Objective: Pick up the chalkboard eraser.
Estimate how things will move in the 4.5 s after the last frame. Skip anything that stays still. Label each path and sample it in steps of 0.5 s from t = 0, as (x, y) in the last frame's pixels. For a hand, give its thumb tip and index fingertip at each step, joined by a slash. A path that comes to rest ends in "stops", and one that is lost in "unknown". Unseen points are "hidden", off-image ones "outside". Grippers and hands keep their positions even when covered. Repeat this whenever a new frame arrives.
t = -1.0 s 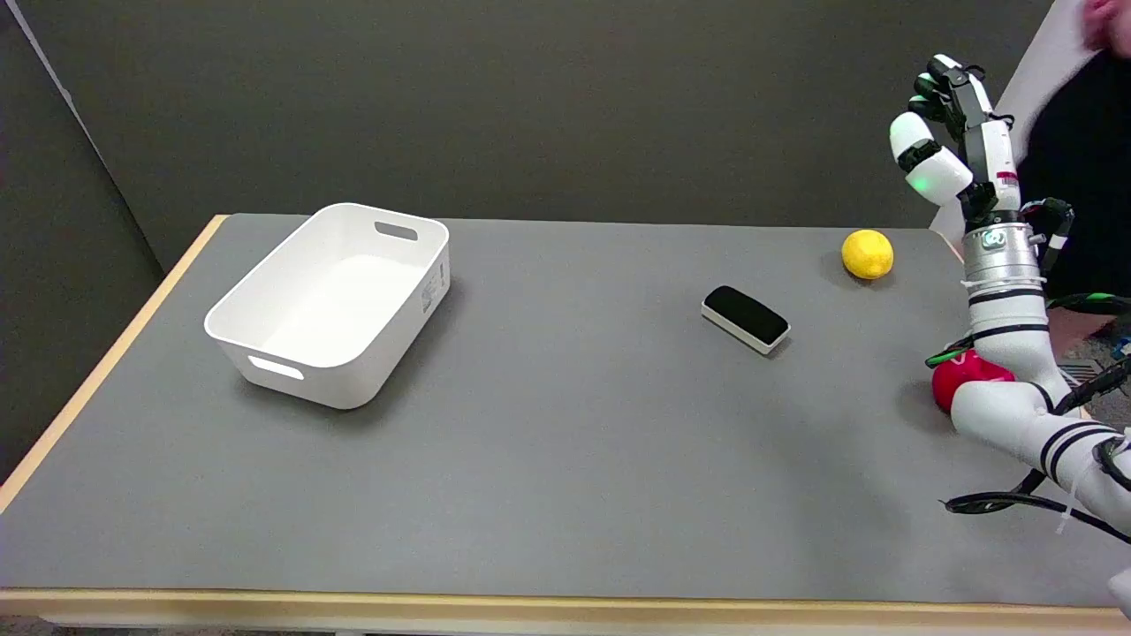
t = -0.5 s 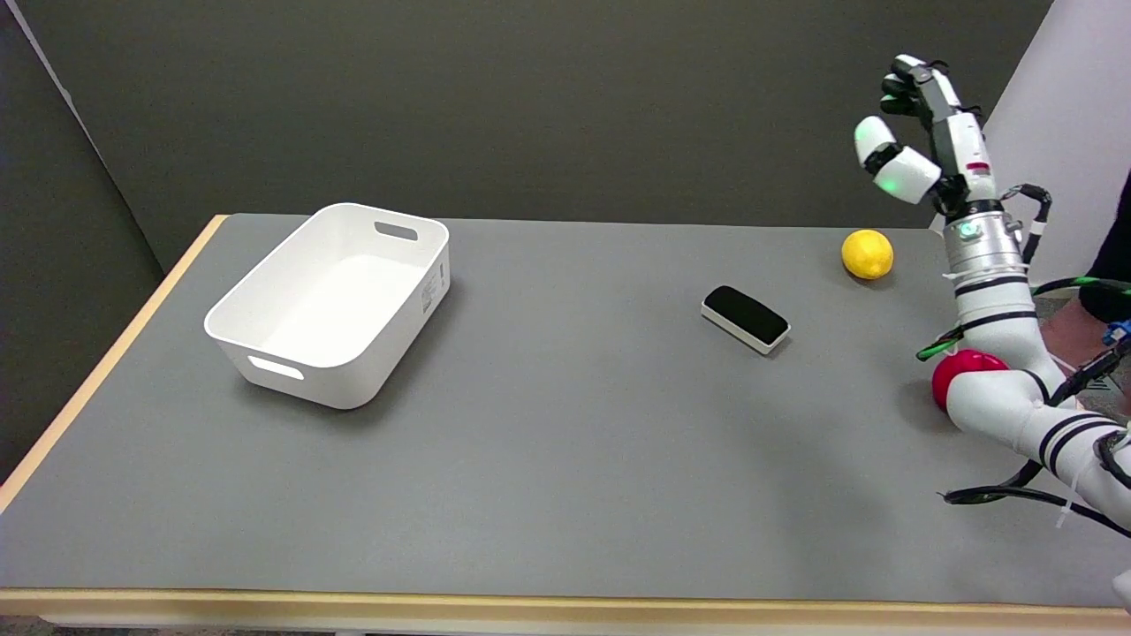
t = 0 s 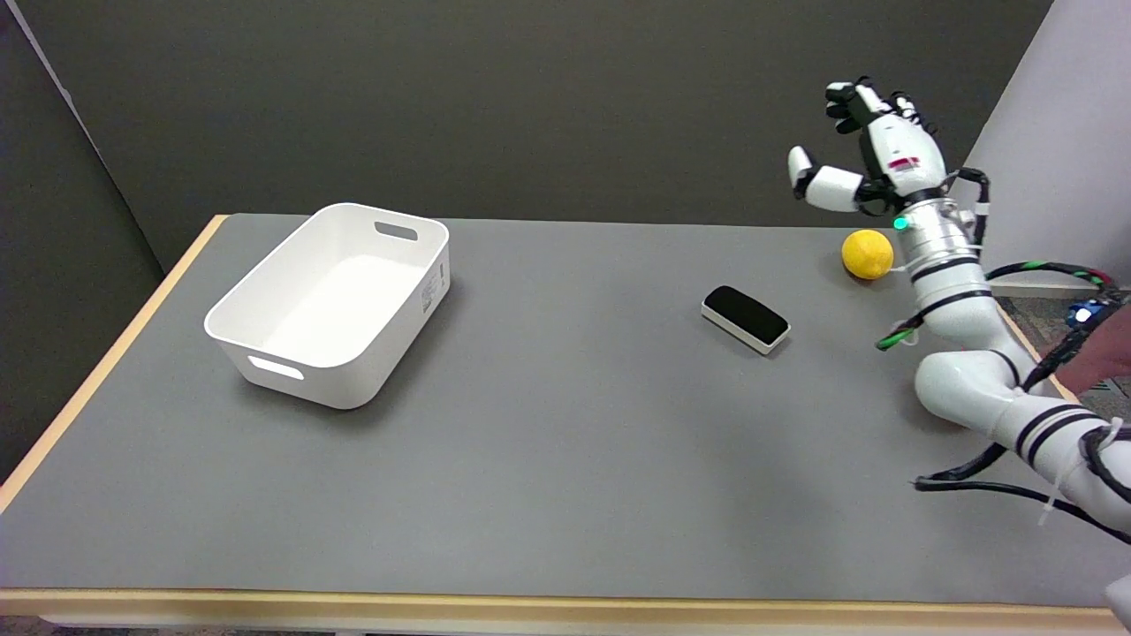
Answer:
black and white chalkboard eraser: (746, 320) (746, 320) (746, 320) (746, 320) (746, 320) (746, 320) (746, 320) (730, 290) (703, 241) (677, 191)
white five-fingered robot hand: (795, 148)/(829, 90) (749, 145)/(802, 85) (702, 191)/(769, 134) (700, 253)/(768, 203) (704, 281)/(769, 232) (705, 300)/(769, 251) (706, 315)/(764, 270) (692, 295)/(745, 247) (666, 252)/(717, 197) (641, 208)/(690, 147)

